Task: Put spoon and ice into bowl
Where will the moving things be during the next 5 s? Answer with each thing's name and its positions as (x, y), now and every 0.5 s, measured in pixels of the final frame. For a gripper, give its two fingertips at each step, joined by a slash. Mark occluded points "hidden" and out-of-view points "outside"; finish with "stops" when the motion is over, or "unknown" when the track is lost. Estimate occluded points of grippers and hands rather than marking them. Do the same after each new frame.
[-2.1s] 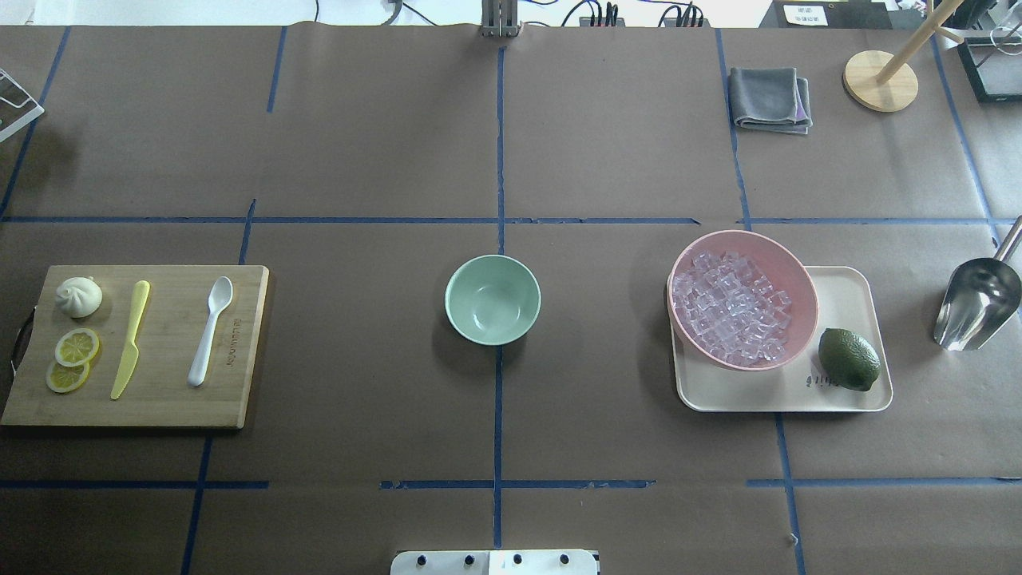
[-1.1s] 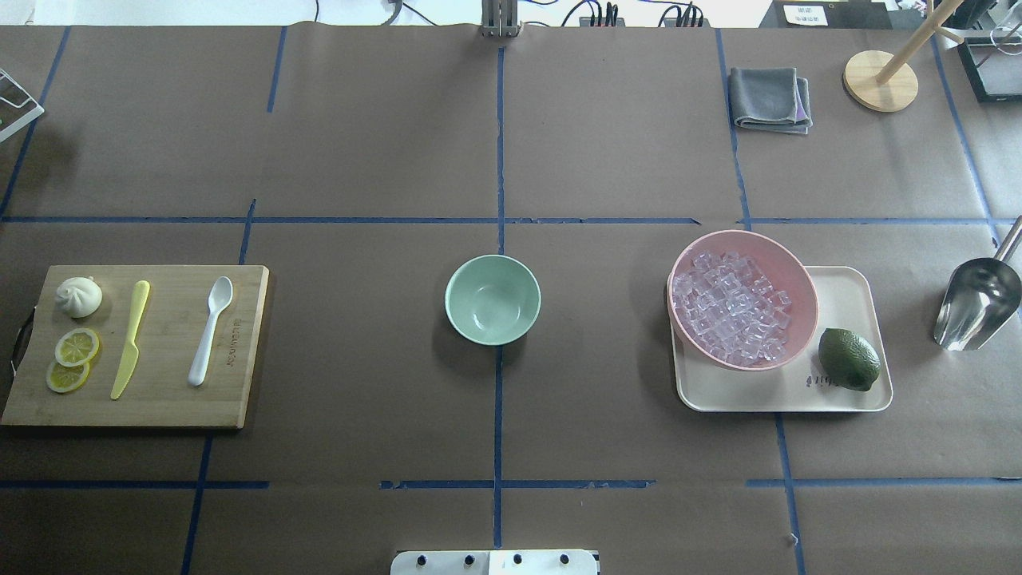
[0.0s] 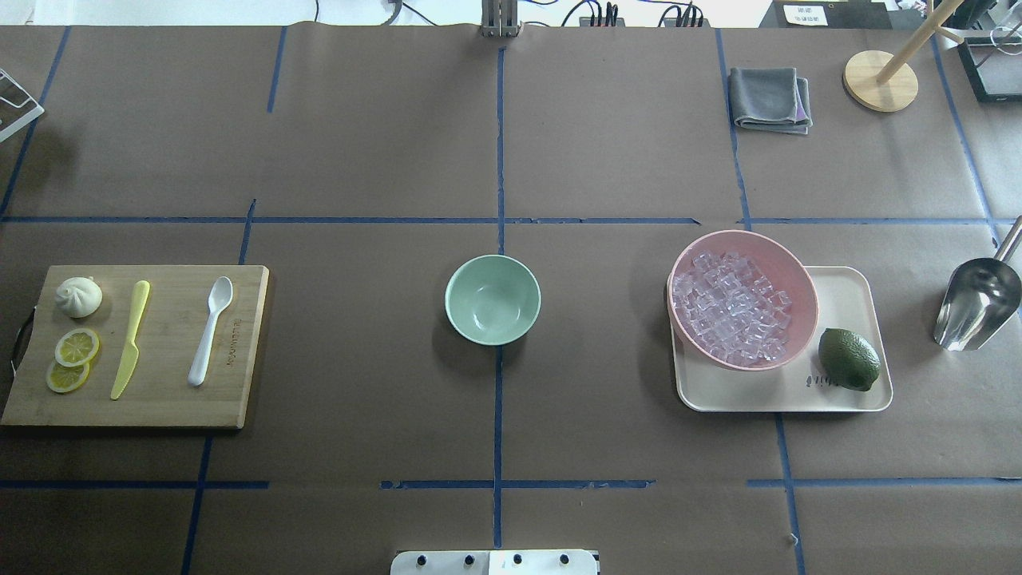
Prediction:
white plastic spoon: (211, 329) (211, 329) (211, 329) (211, 329) (209, 329) (209, 328) (270, 325) (413, 330) (482, 328) (494, 322) (491, 320)
robot's left gripper: outside (44, 277)/(98, 274) (162, 304)/(213, 311) (185, 321)/(230, 330) (191, 322)/(229, 330) (210, 324)/(221, 326) (253, 308)/(262, 309) (416, 329)/(426, 329) (487, 324)/(497, 323) (489, 312)/(499, 312) (464, 302)/(511, 301)

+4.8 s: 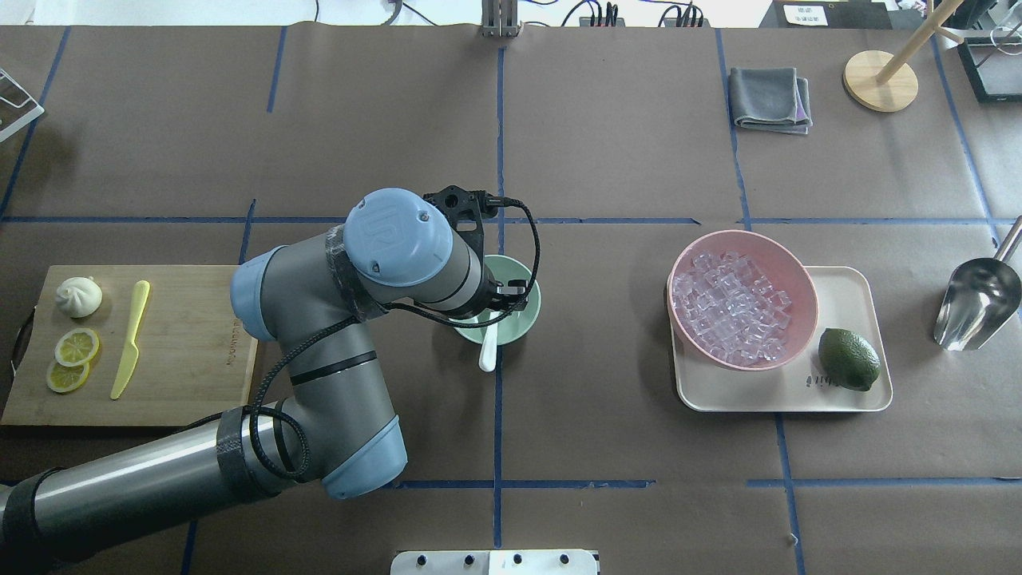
clear ice cube: (720, 302) (720, 302) (720, 302) (720, 302) (720, 301) (719, 299) (703, 300) (631, 287) (535, 277) (484, 285) (481, 308)
robot's left gripper: (474, 307)/(506, 307) (425, 299)/(487, 297) (326, 294)/(387, 292) (221, 305)/(282, 310) (212, 305)/(276, 310) (211, 305)/(274, 310) (209, 306)/(272, 311) (209, 305)/(272, 310) (190, 296)/(255, 300) (187, 296)/(252, 300) (181, 296)/(245, 300)
robot's right gripper: outside outside (856, 267)/(920, 274) (738, 285)/(801, 289) (711, 301)/(770, 301) (711, 307)/(762, 307) (708, 313)/(725, 313) (640, 294)/(658, 296) (532, 298)/(550, 302) (483, 285)/(503, 290) (482, 280)/(540, 298)

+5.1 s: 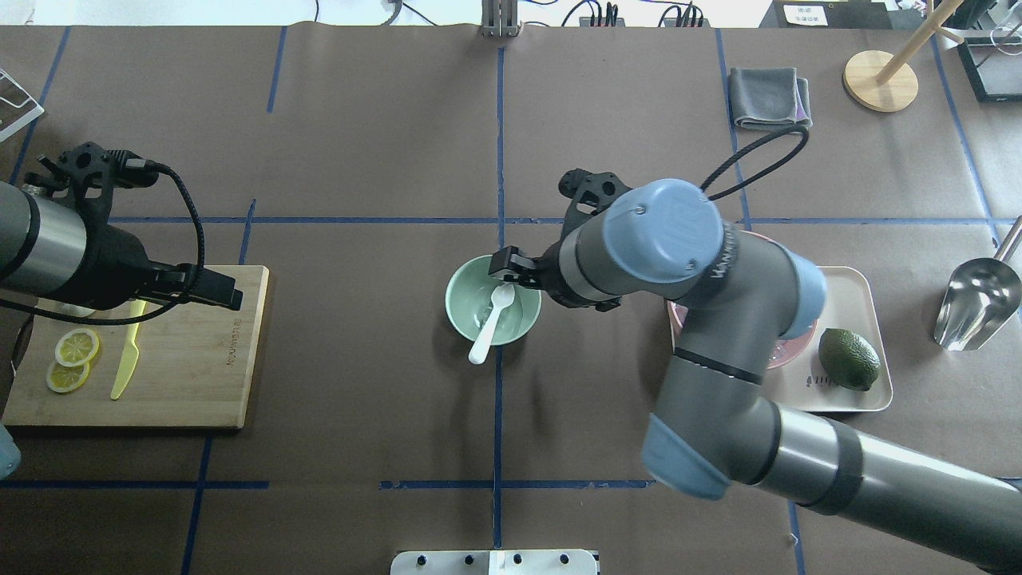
robot's left gripper: (171, 296)/(236, 301) (71, 286)/(136, 304) outside outside outside outside outside outside outside outside outside
robot's right gripper: (507, 278)/(567, 298) (733, 247)/(794, 270) (984, 271)/outside outside outside outside outside outside outside outside outside

